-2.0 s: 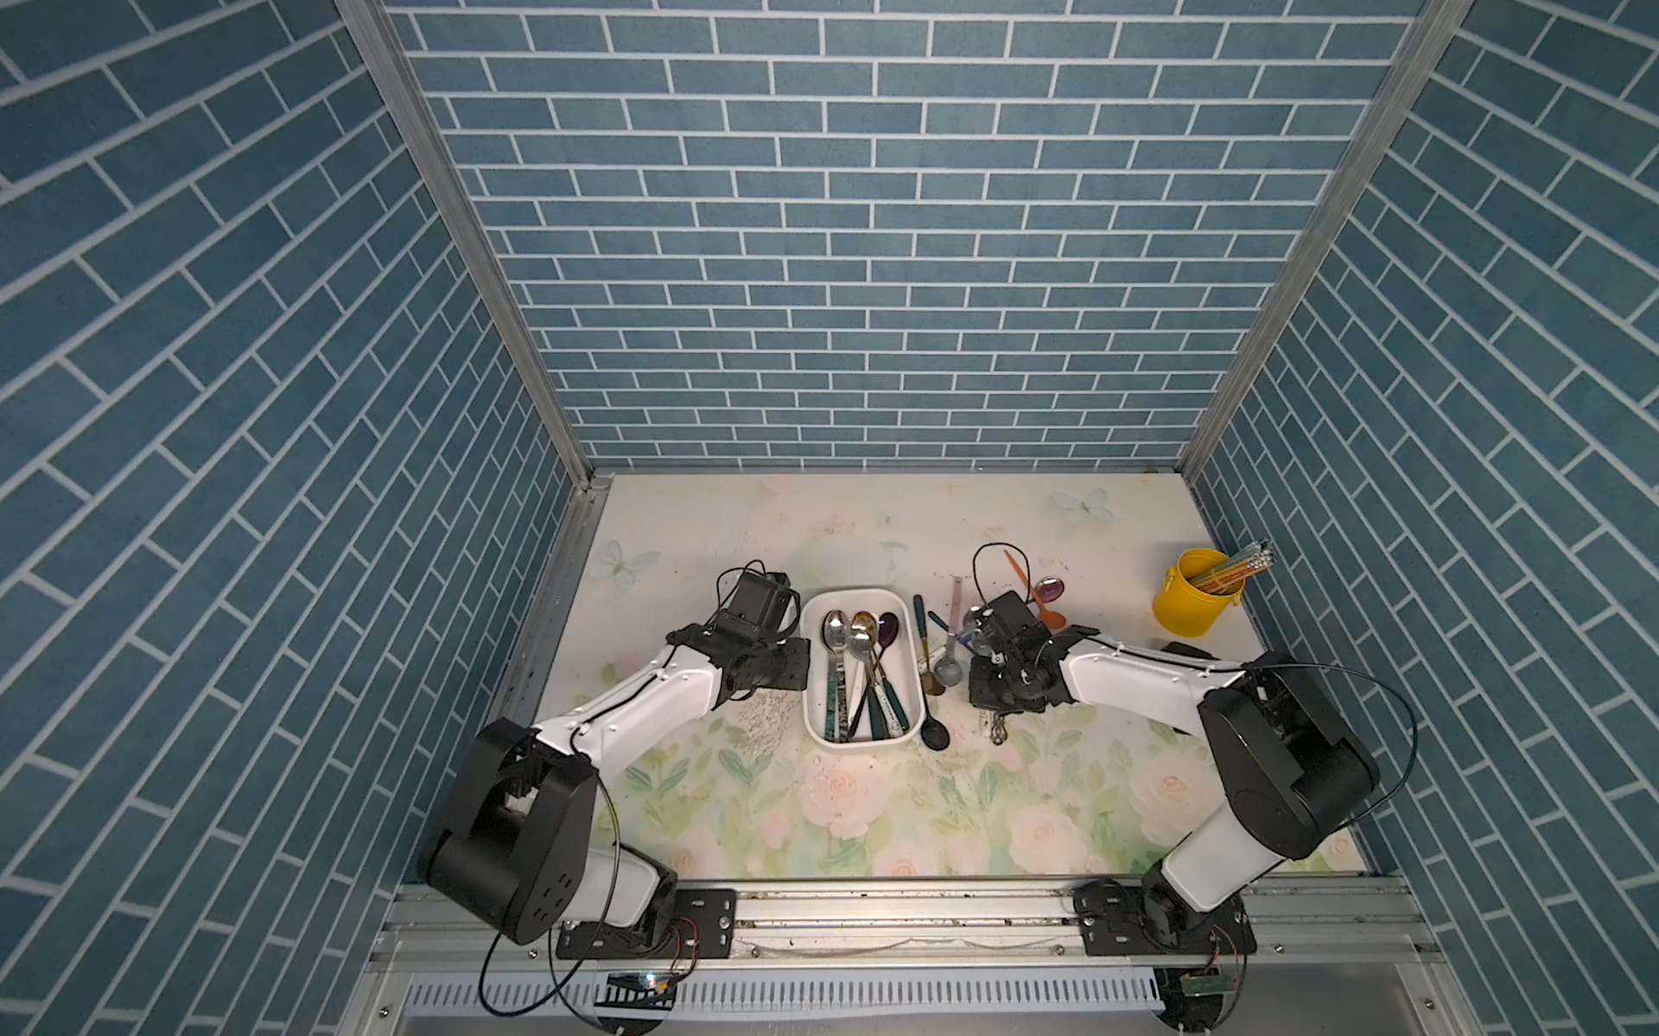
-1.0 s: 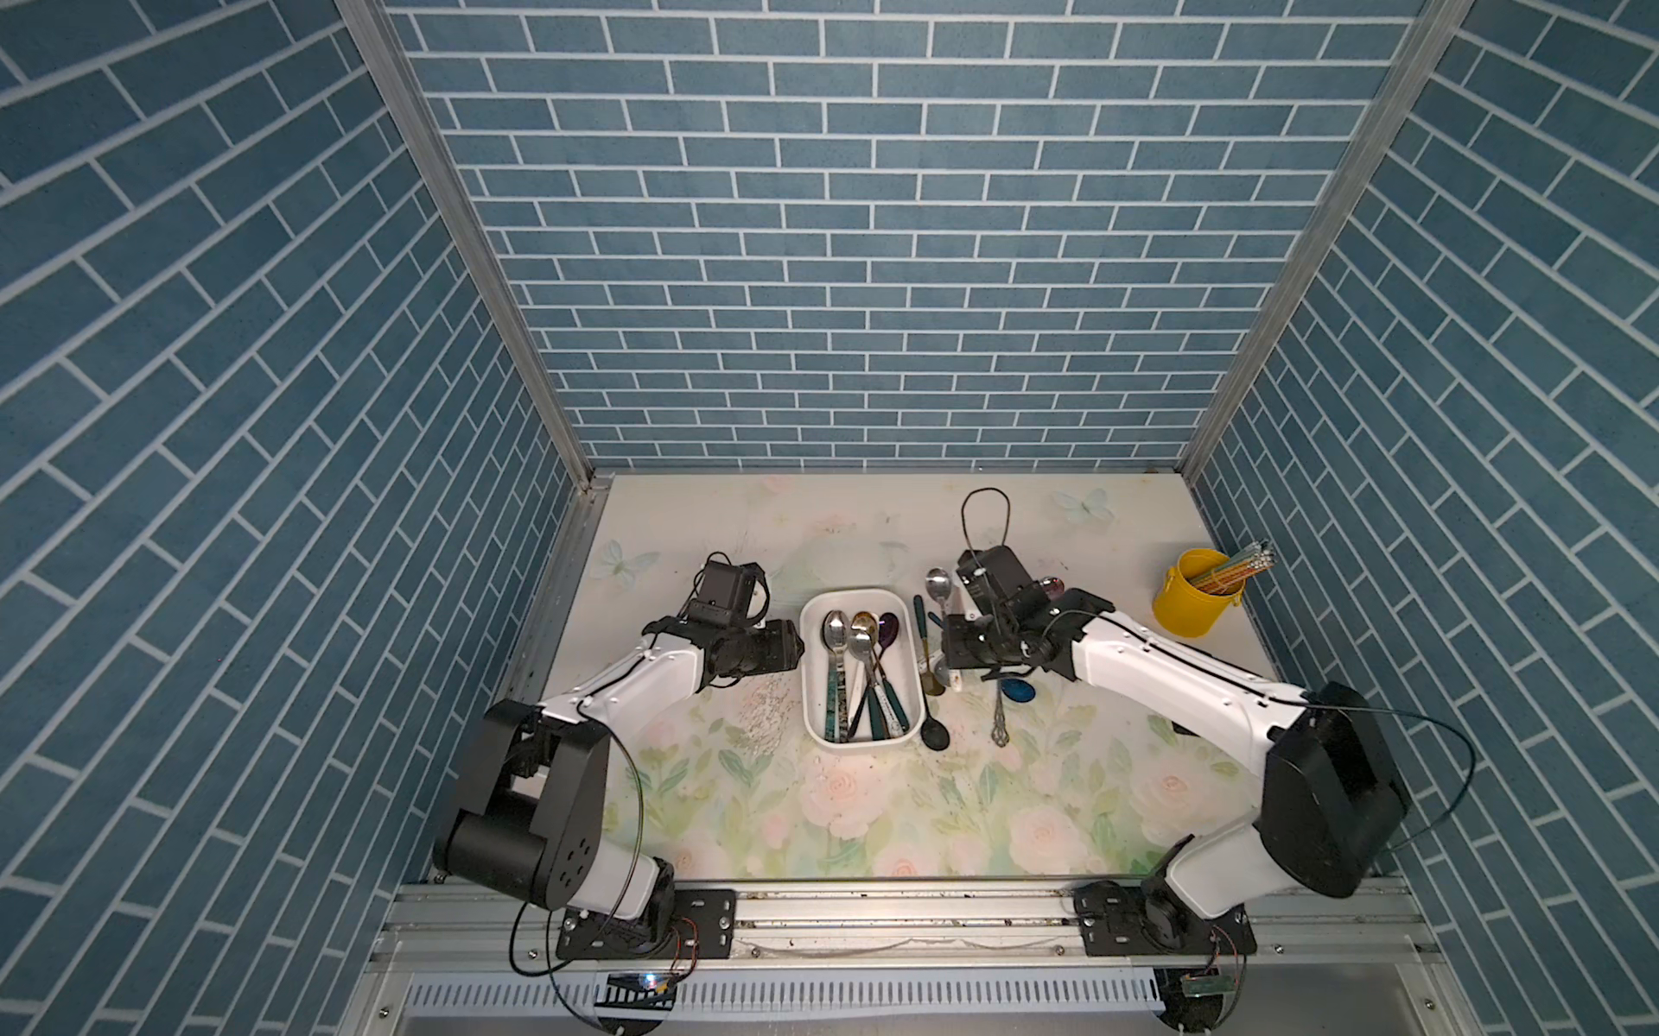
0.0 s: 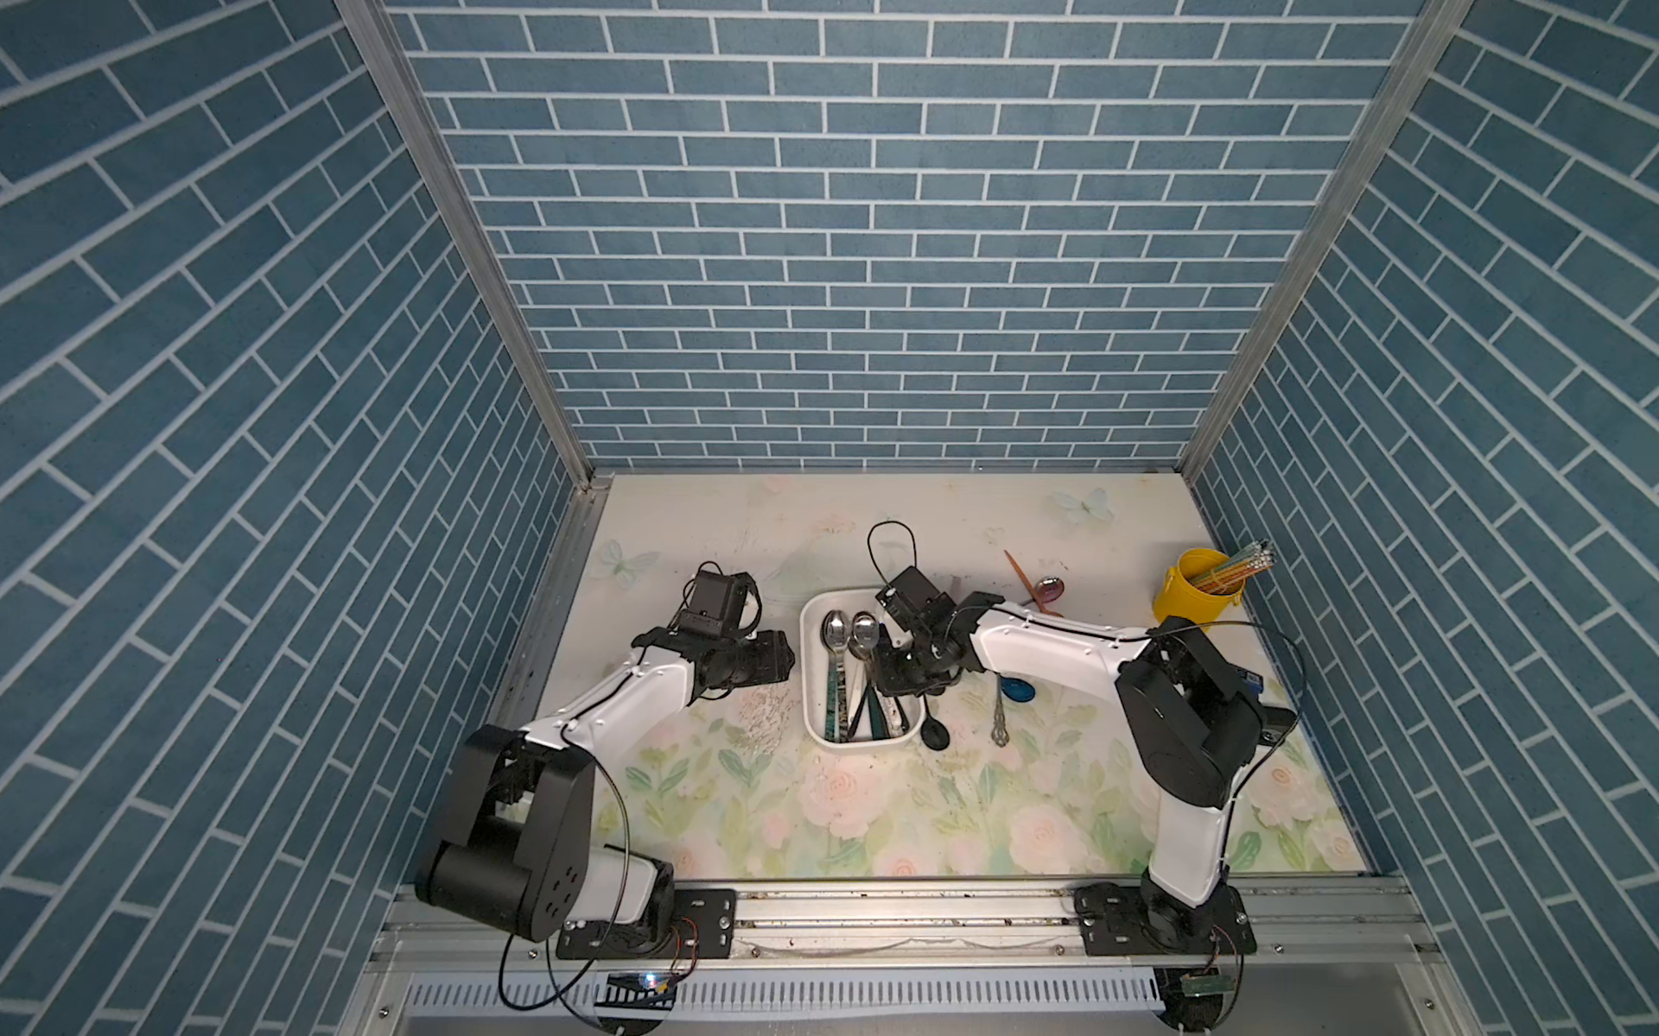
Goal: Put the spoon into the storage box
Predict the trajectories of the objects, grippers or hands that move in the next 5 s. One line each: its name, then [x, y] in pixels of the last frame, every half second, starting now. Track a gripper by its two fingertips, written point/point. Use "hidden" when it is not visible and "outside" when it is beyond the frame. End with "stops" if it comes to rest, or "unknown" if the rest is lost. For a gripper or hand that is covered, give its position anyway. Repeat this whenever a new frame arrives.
robot's left gripper: [760, 665]/[794, 660] [768, 666]/[803, 665] [795, 640]/[830, 645] [792, 644]/[828, 650] [791, 649]/[827, 654] [792, 649]/[828, 655] [793, 649]/[828, 654] [791, 651]/[827, 656] [790, 650]/[826, 656] [789, 652]/[826, 657] [774, 659]/[810, 660]
robot's right gripper: [880, 685]/[887, 684] [886, 666]/[902, 664] [990, 658]/[1009, 660] [1003, 672]/[1022, 674] [990, 661]/[1008, 663] [994, 666]/[1008, 667] [996, 670]/[1005, 671] [993, 667]/[997, 667] [992, 651]/[994, 651] stops

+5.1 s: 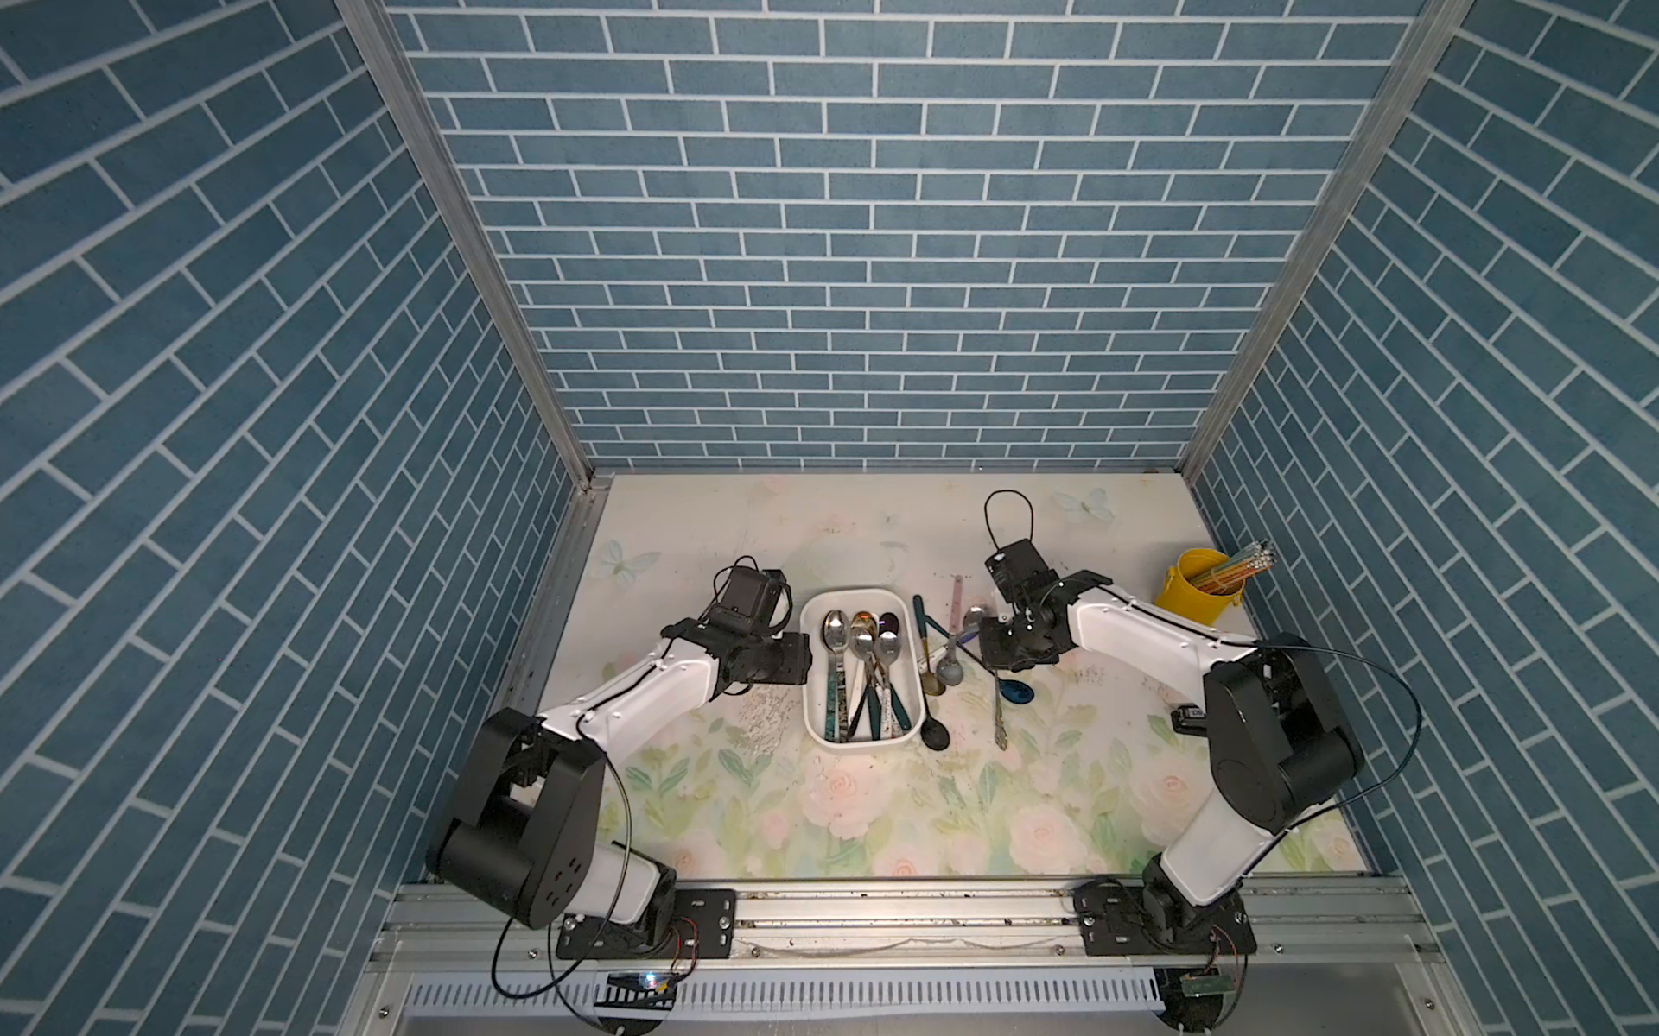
silver spoon with ornate handle: [995, 686] [997, 689] [994, 689] [992, 684] [958, 669] [901, 662] [884, 670] stops
robot's right gripper: [996, 657]/[997, 657] [992, 663]/[993, 663] [986, 671]/[995, 670] [986, 669]/[988, 669] [954, 630]/[956, 630] [890, 643]/[892, 642] [885, 653]/[887, 653] [868, 659]/[883, 656] [890, 615]/[908, 612] [963, 621]/[981, 622] [949, 616]/[966, 617]

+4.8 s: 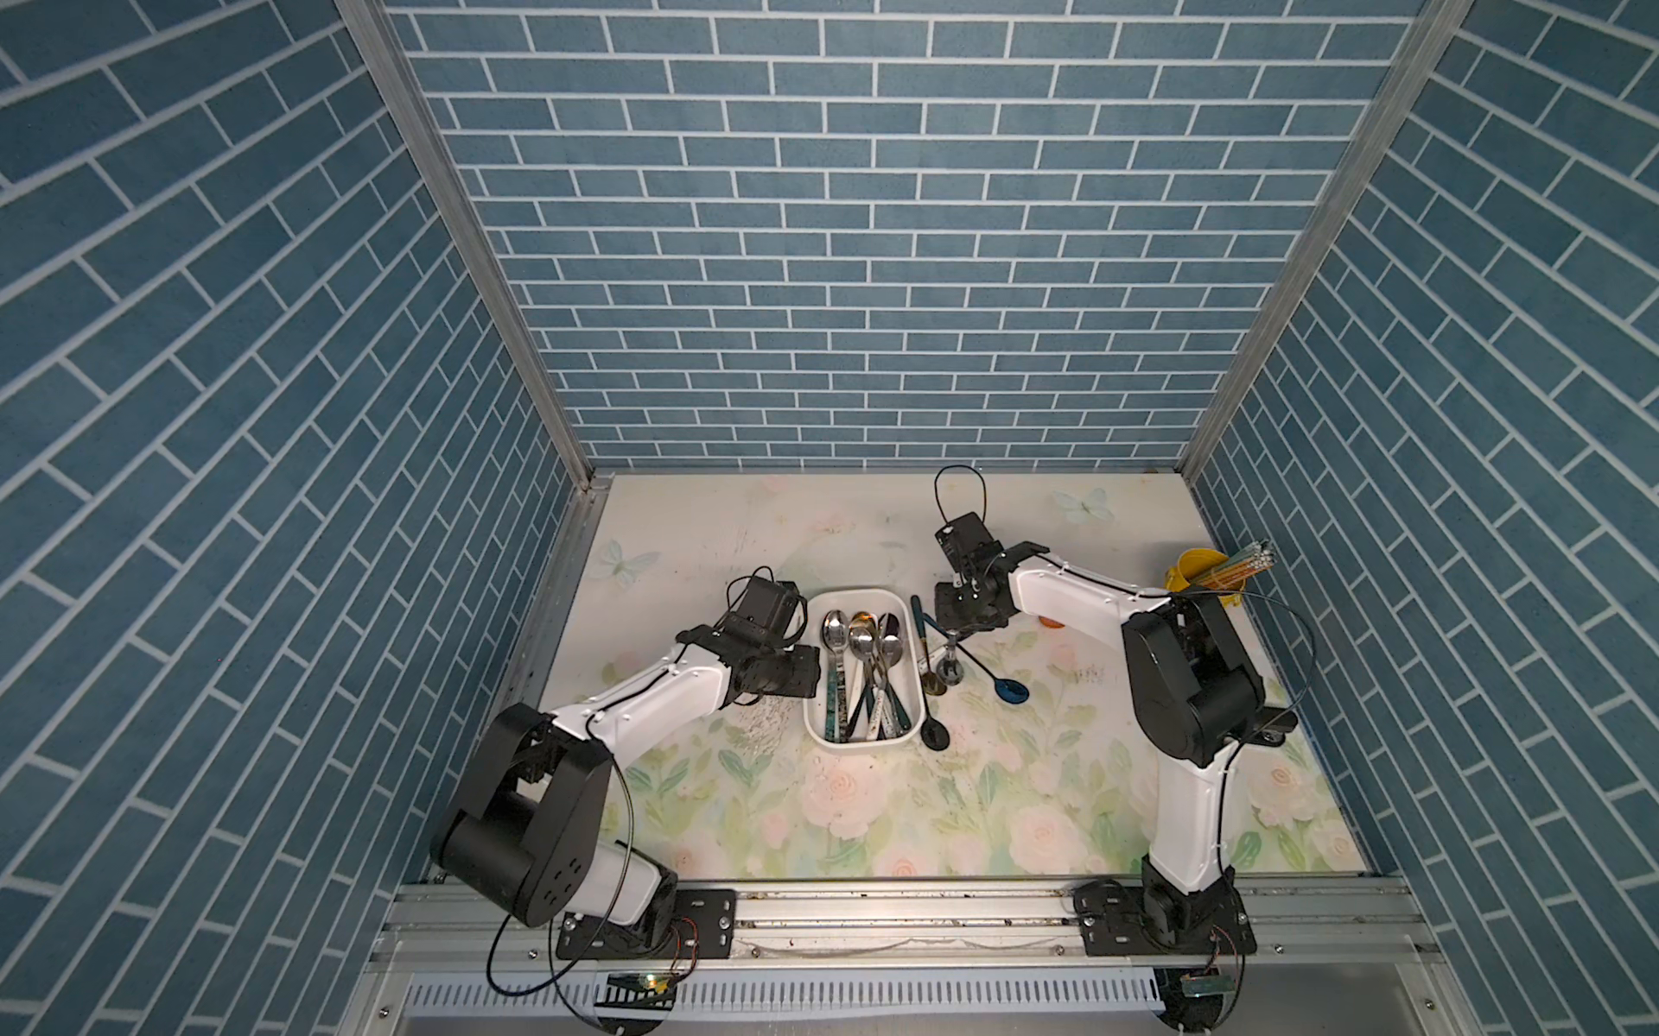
grey spoon with pink handle: [951, 640] [951, 637] [951, 635] [953, 635] [958, 635] [970, 647] [958, 682] [947, 709] [941, 717] [932, 740] [928, 748]
robot's left gripper: [783, 672]/[819, 675] [781, 673]/[817, 676] [782, 673]/[818, 676] [782, 673]/[818, 676] [780, 654]/[816, 661] [812, 618]/[846, 643] [851, 645]/[868, 685] [859, 656]/[874, 695] [871, 666]/[883, 704] [860, 677]/[874, 713] [863, 701]/[866, 715]
robot's right gripper: [947, 618]/[964, 618] [945, 613]/[961, 614] [943, 611]/[953, 611] [944, 611]/[951, 611] [946, 615]/[953, 614] [951, 622]/[957, 620] [932, 663]/[937, 659] [914, 694]/[918, 689] [903, 704]/[907, 698] [890, 730]/[893, 724] [887, 745]/[889, 739]

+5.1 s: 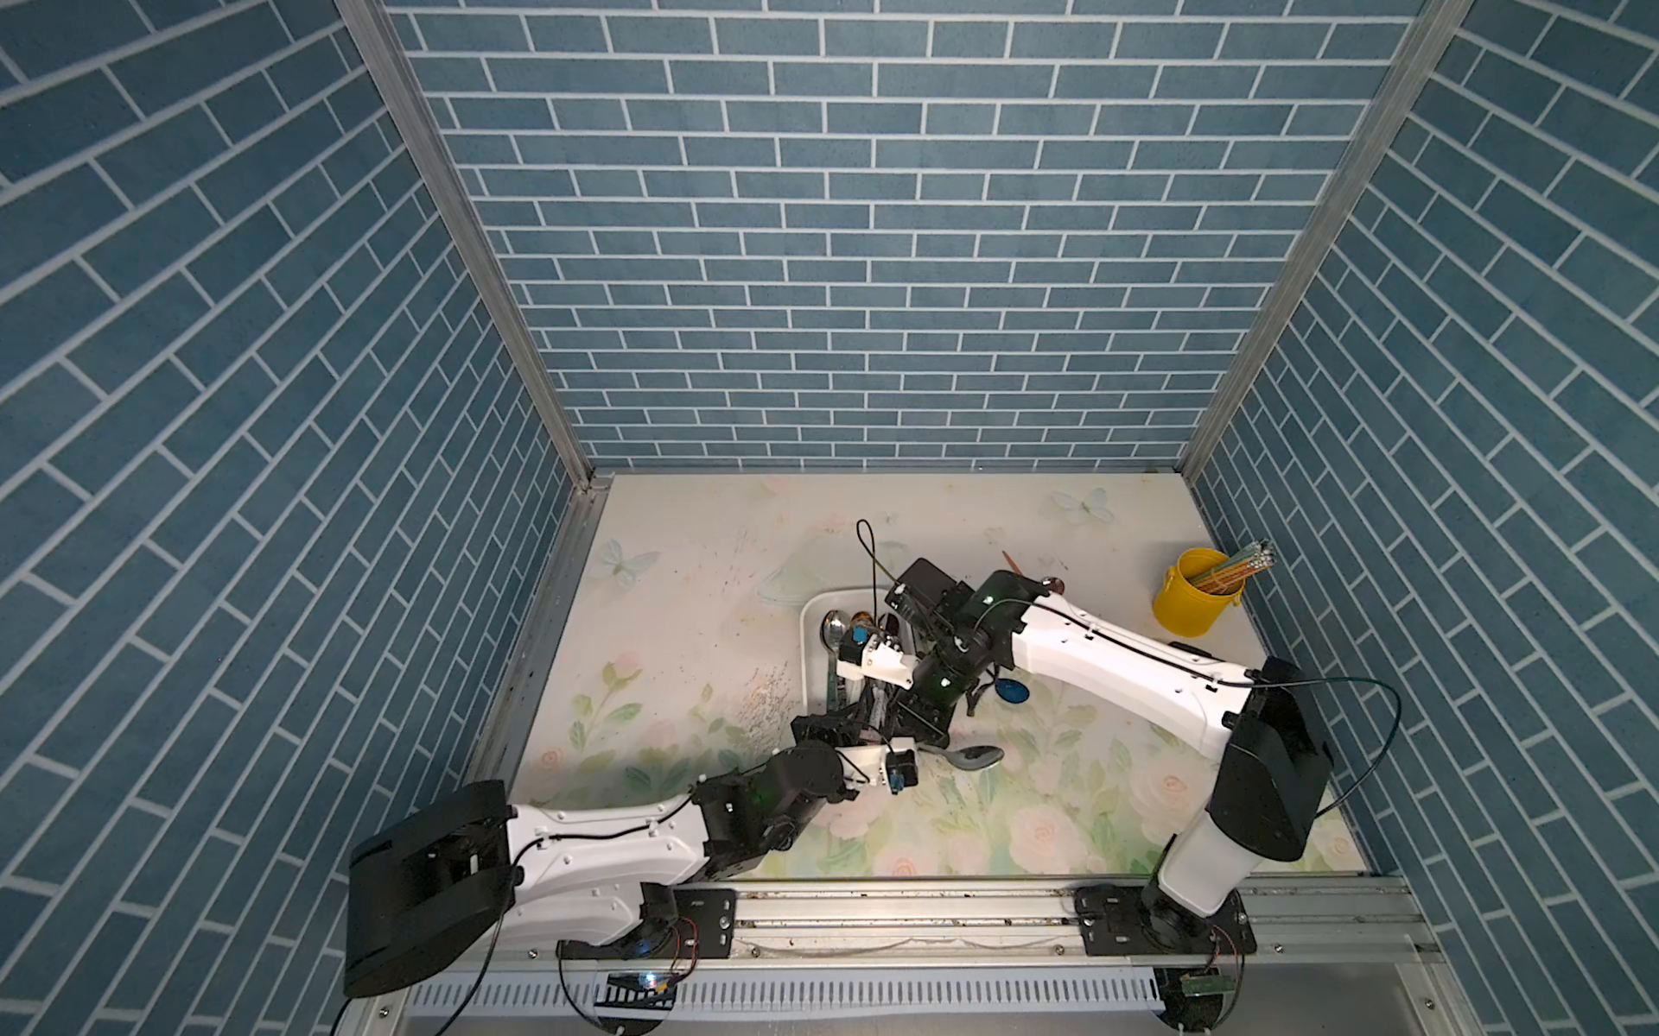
grey spoon with pink handle: [928, 749] [924, 744] [923, 727] [916, 684] [891, 643] [877, 652] [864, 663] [854, 666] stops
robot's left gripper: [862, 706]/[865, 717] [862, 715]/[863, 720] [856, 714]/[858, 719] [849, 700]/[853, 706] [833, 681]/[838, 684] [827, 700]/[832, 702] [829, 696]/[843, 705] [829, 662]/[858, 679] [764, 635]/[799, 648] stops
robot's right gripper: [886, 746]/[889, 740] [877, 742]/[883, 728] [920, 611]/[937, 603] [993, 578]/[1013, 580] [1010, 600]/[1031, 603] [1015, 615]/[1037, 617] [1015, 618]/[1036, 621] [1015, 615]/[1037, 617] [1019, 576]/[1038, 573] [1017, 573]/[1032, 570] [1021, 592]/[1031, 590]

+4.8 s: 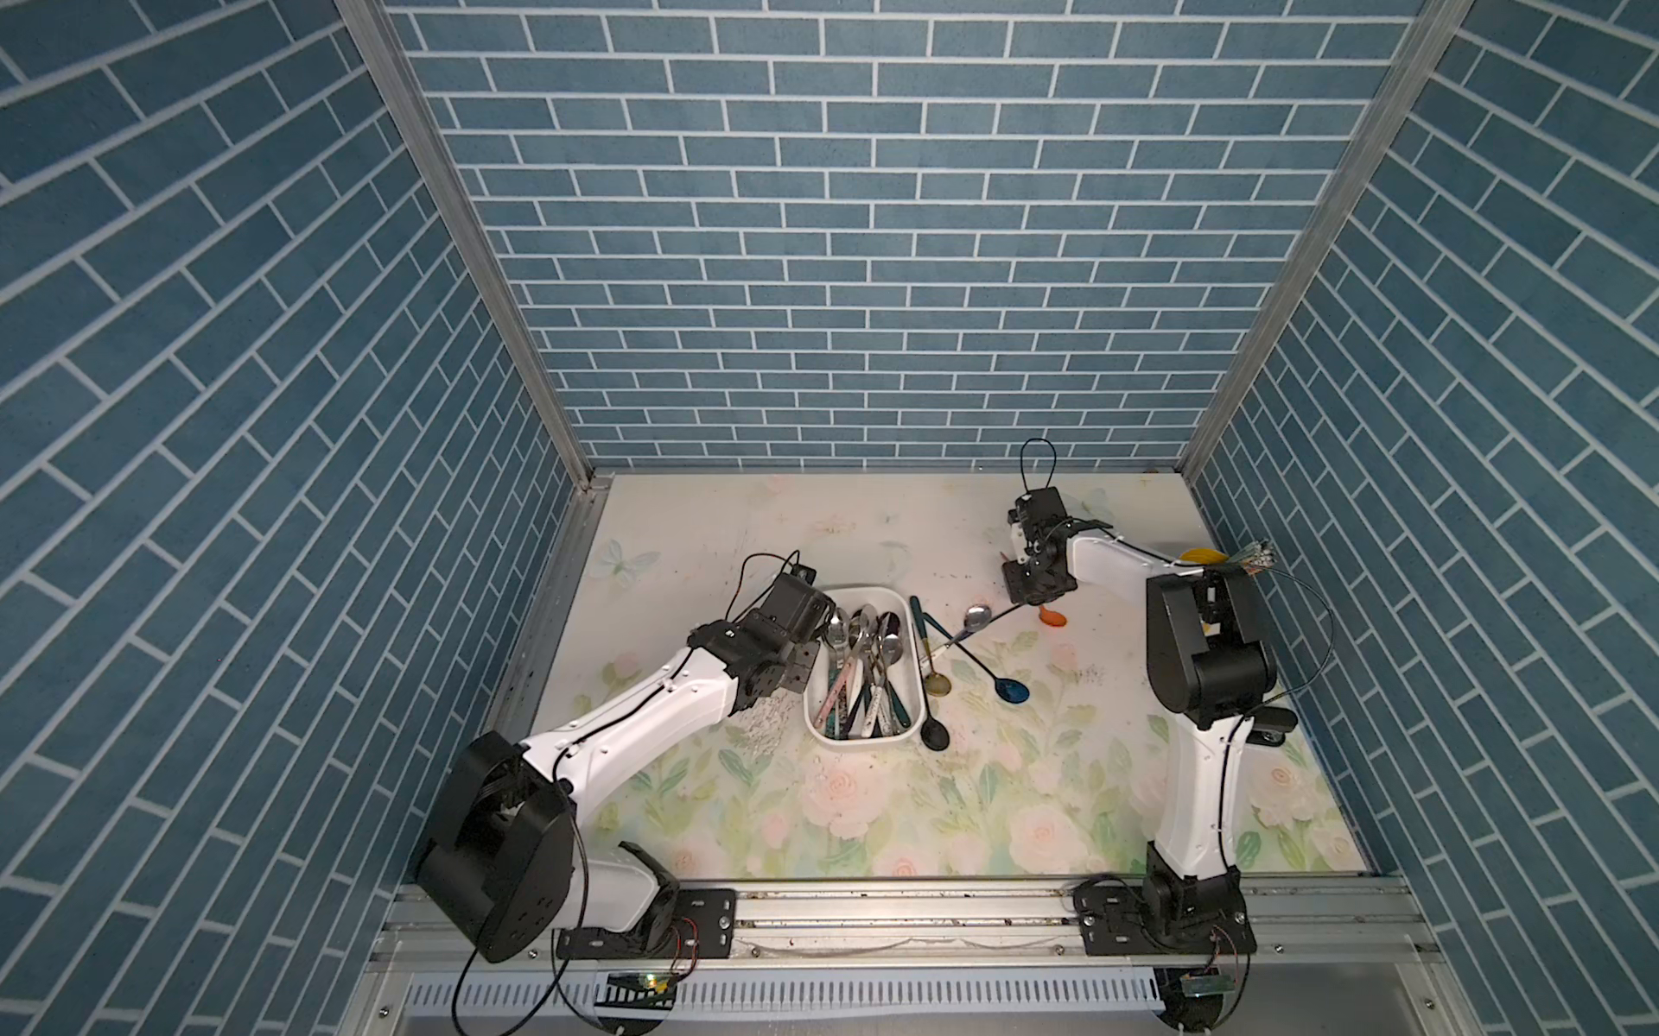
orange spoon: [1034, 593] [1024, 593] [1018, 596] [1005, 602] [962, 627] [925, 685] [903, 707] [895, 721] [892, 727] [894, 722] [894, 707]
robot's left gripper: [762, 641]/[799, 654] [764, 642]/[800, 656] [767, 641]/[803, 656] [781, 622]/[816, 647] [834, 646]/[850, 682] [846, 654]/[861, 686] [848, 669]/[864, 707] [853, 678]/[864, 717] [861, 700]/[863, 709] stops
robot's right gripper: [1019, 592]/[1033, 589] [1019, 592]/[1025, 591] [1018, 591]/[1022, 591] [999, 600]/[1002, 598] [953, 623]/[956, 621] [912, 683]/[914, 680] [892, 698]/[895, 694] [872, 719]/[874, 715] [875, 726]/[877, 722] [876, 705]/[888, 685] [1026, 590]/[1049, 588]

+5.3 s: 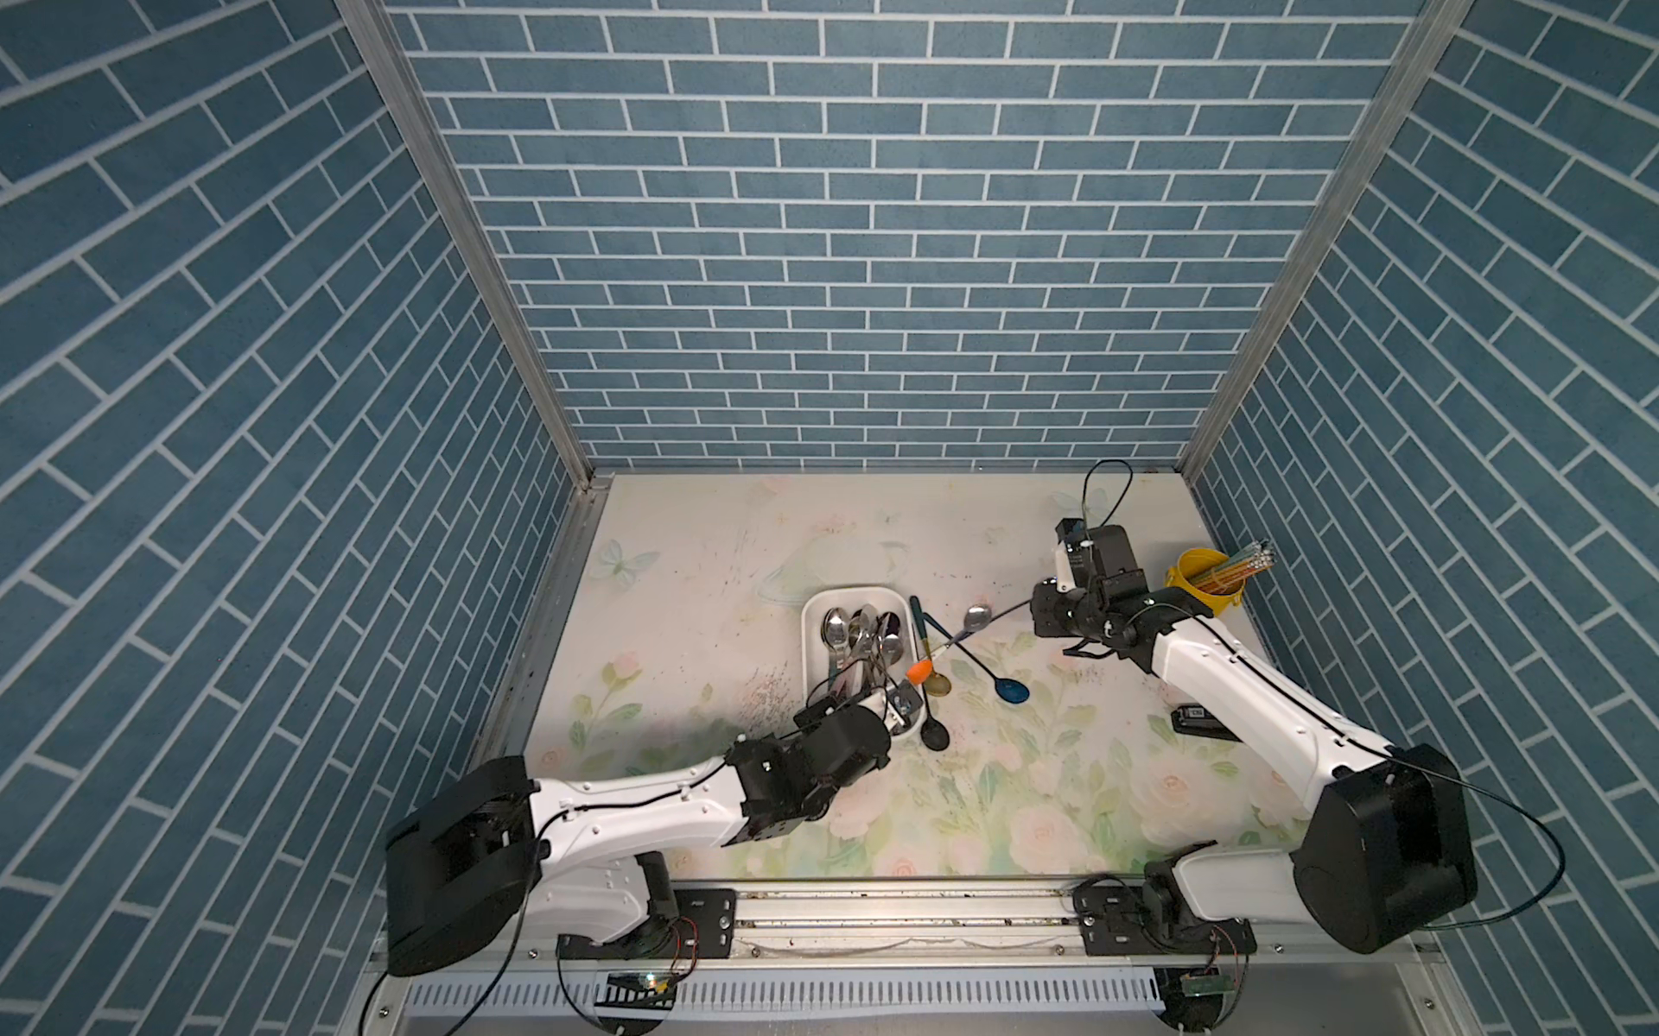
orange spoon: [892, 694] [873, 654] [862, 655] stops
gold spoon with teal handle: [928, 647] [928, 647] [928, 647] [928, 647] [928, 647] [928, 647] [929, 648] [932, 650] [933, 660] [933, 673] [933, 681]
robot's left gripper: [860, 697]/[864, 702] [867, 659]/[872, 662] [854, 678]/[859, 680] [852, 678]/[862, 681] [834, 646]/[864, 655] [781, 641]/[814, 649] [779, 642]/[812, 650] [776, 642]/[810, 655] [787, 632]/[819, 658] [827, 641]/[846, 677] [849, 652]/[864, 694]
robot's right gripper: [1033, 605]/[1056, 605] [1032, 619]/[1055, 620] [1030, 627]/[1053, 629] [1016, 636]/[1038, 638] [943, 622]/[960, 620] [919, 637]/[935, 633] [916, 642]/[927, 638] [918, 642]/[923, 640] [933, 634]/[939, 631] [929, 653]/[934, 650] [906, 687]/[911, 683]

